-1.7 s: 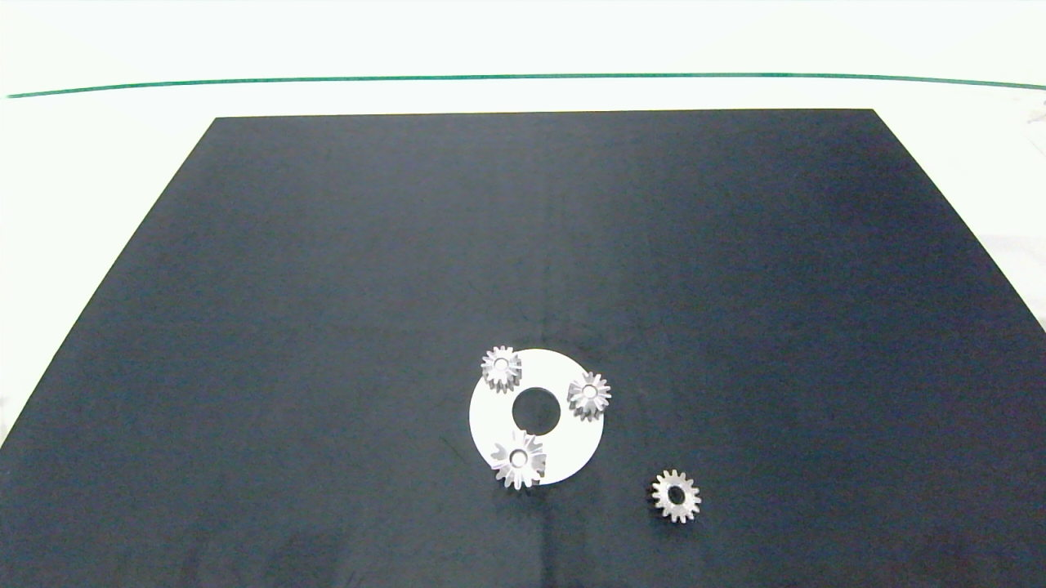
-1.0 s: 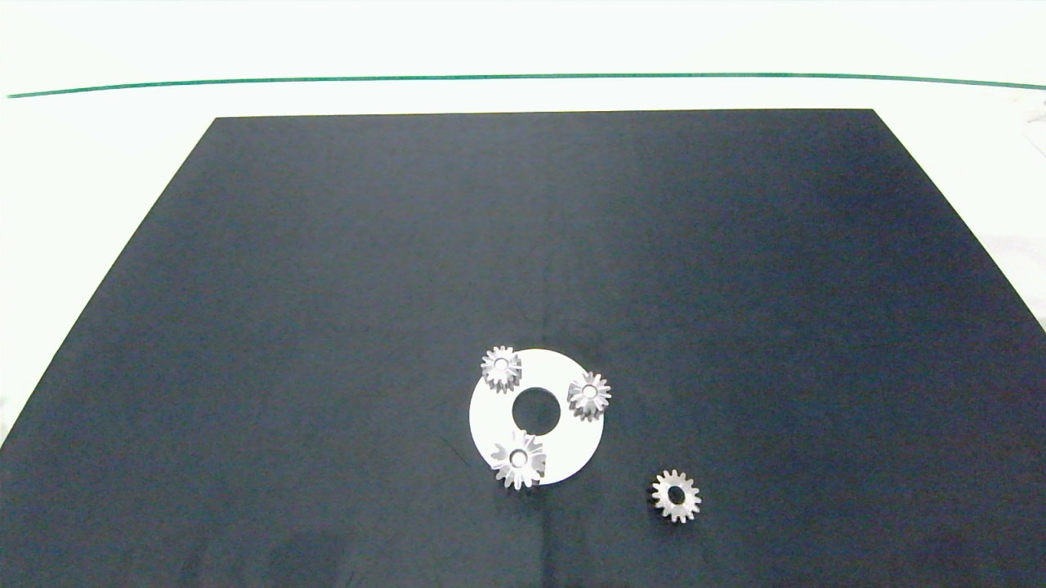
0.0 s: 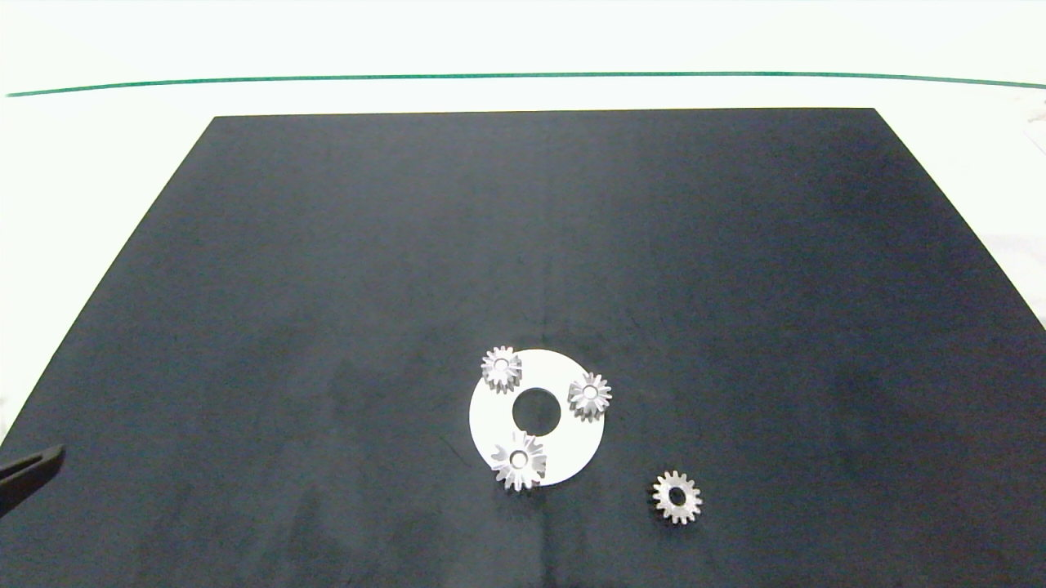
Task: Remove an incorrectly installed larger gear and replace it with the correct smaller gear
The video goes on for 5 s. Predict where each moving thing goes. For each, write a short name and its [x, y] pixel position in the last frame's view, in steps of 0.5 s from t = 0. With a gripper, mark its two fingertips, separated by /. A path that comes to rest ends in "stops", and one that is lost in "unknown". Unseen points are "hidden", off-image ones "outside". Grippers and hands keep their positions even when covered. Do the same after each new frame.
robot's left gripper: outside/[66, 439] [339, 353]/[420, 430] [454, 392]/[532, 480] [495, 412]/[567, 501] [499, 412]/[565, 494] [500, 428]/[554, 497] [507, 436]/[551, 492] [517, 439]/[551, 482] [524, 447]/[547, 475] [524, 439]/[544, 463] [521, 439]/[541, 463]

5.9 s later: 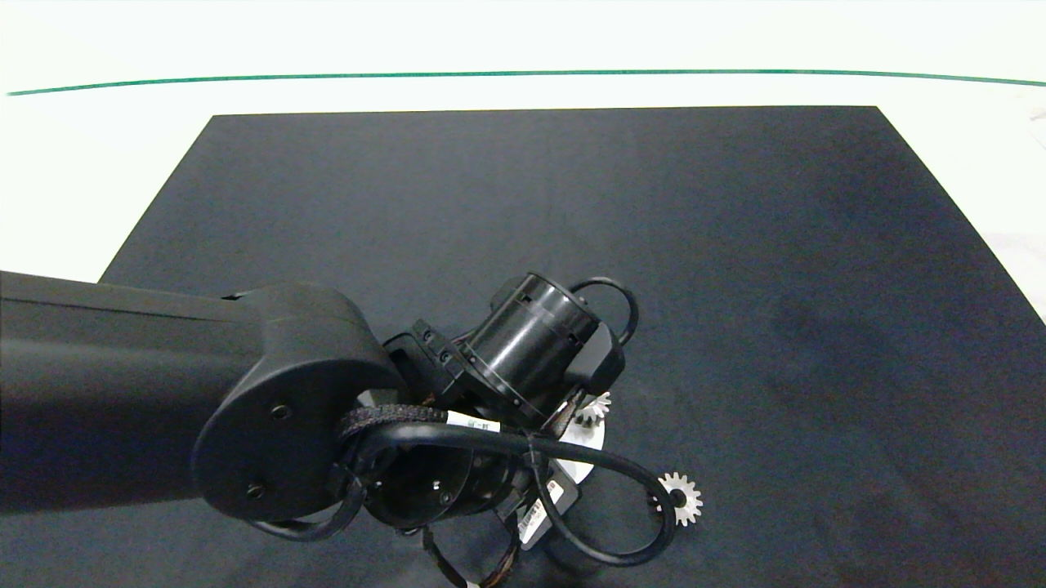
robot's left gripper: [518, 440]/[538, 464] [519, 427]/[540, 451] [441, 408]/[518, 501] [438, 407]/[517, 500] [458, 418]/[538, 503] [475, 428]/[552, 514] [475, 428]/[547, 514] [486, 428]/[557, 512] [494, 435]/[556, 510] [500, 443]/[551, 505] [508, 448]/[548, 497]

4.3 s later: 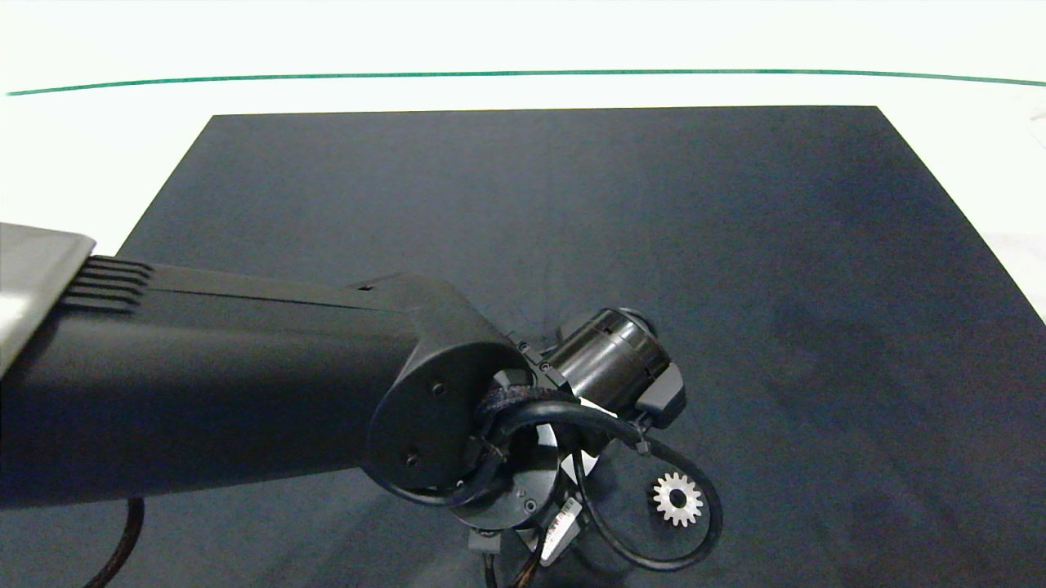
robot's left gripper: [497, 440]/[554, 508] [505, 446]/[550, 500] [510, 453]/[545, 495] [518, 460]/[542, 488] [523, 454]/[546, 480] [521, 449]/[545, 475] [510, 438]/[535, 463] [477, 433]/[503, 458] [415, 430]/[441, 451] [377, 447]/[404, 465] [331, 429]/[417, 484]

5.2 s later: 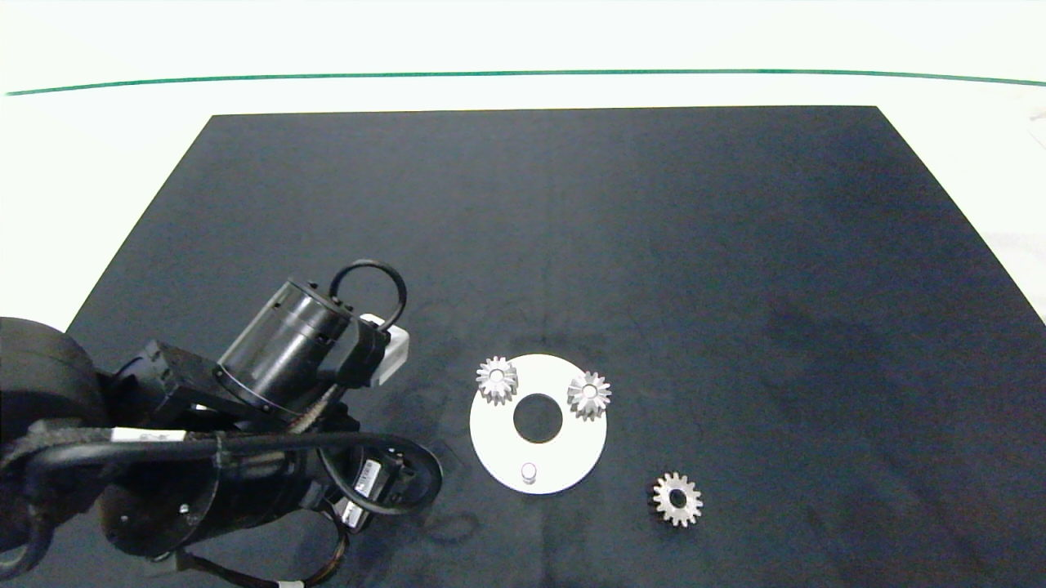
robot's left gripper: [319, 419]/[406, 470] [130, 352]/[263, 374] outside outside outside outside outside outside outside stops
robot's right gripper: outside outside [922, 489]/[978, 375] [723, 507]/[760, 381] [661, 557]/[689, 432] [645, 556]/[676, 444] [651, 540]/[680, 447] [659, 528]/[683, 453] [661, 522]/[680, 462] [662, 515]/[676, 471] [662, 515]/[670, 484]

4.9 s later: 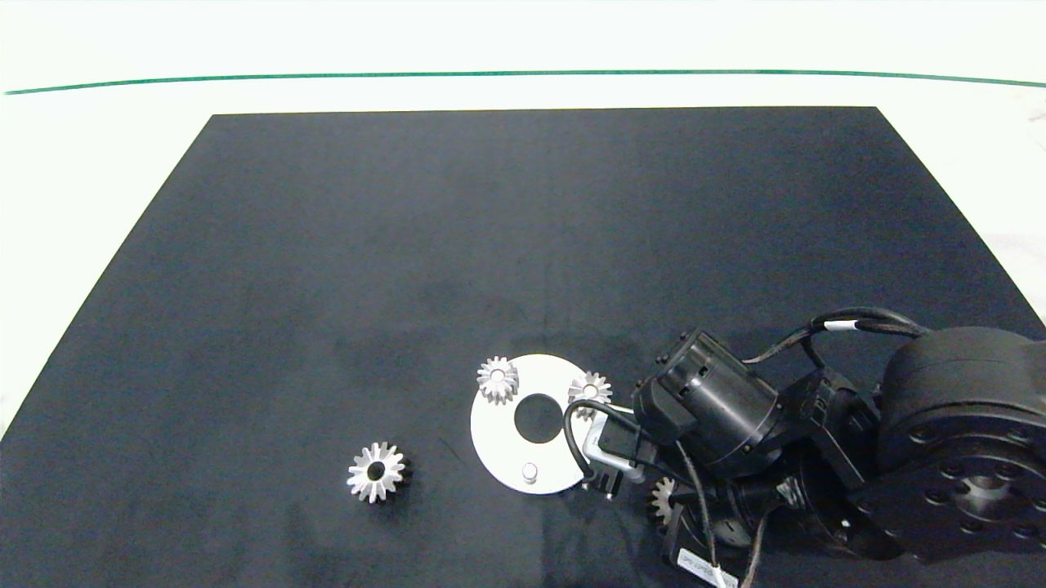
small silver gear: [675, 501] [647, 487] [616, 434] [600, 434] hidden hidden hidden hidden hidden hidden hidden
robot's right gripper: [662, 515]/[672, 481] [632, 499]/[643, 466] [602, 453]/[613, 416] [580, 456]/[588, 418] [536, 497]/[543, 458] [534, 506]/[540, 469] [537, 506]/[543, 469] [551, 515]/[560, 479] [520, 500]/[531, 465] [518, 502]/[529, 468] [521, 490]/[533, 457]

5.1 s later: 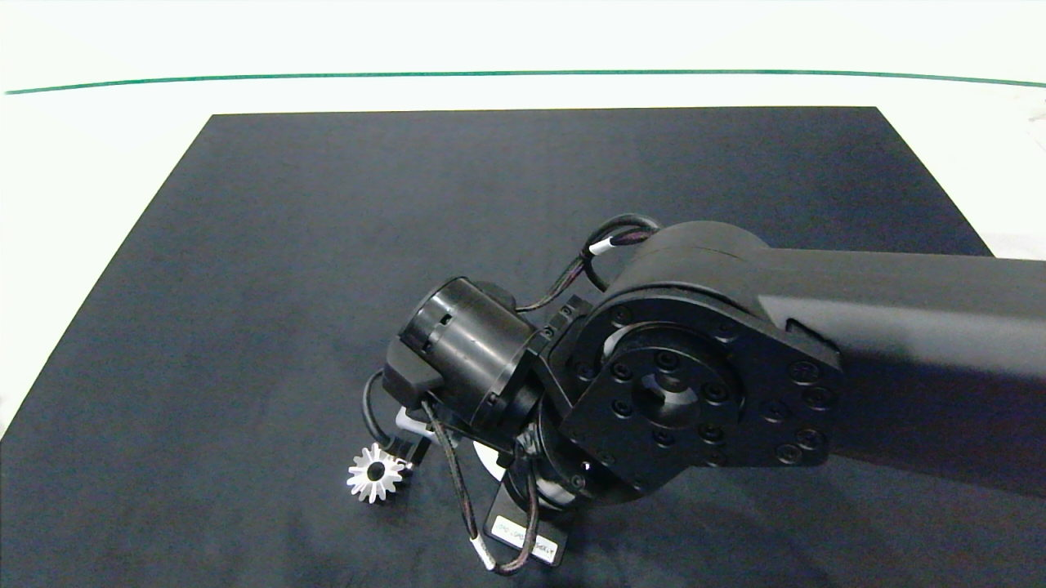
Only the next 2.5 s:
robot's right gripper: [519, 485]/[531, 453] [517, 482]/[529, 451] [516, 484]/[528, 452] [499, 528]/[541, 417] [519, 473]/[572, 366] [741, 398]/[836, 320]

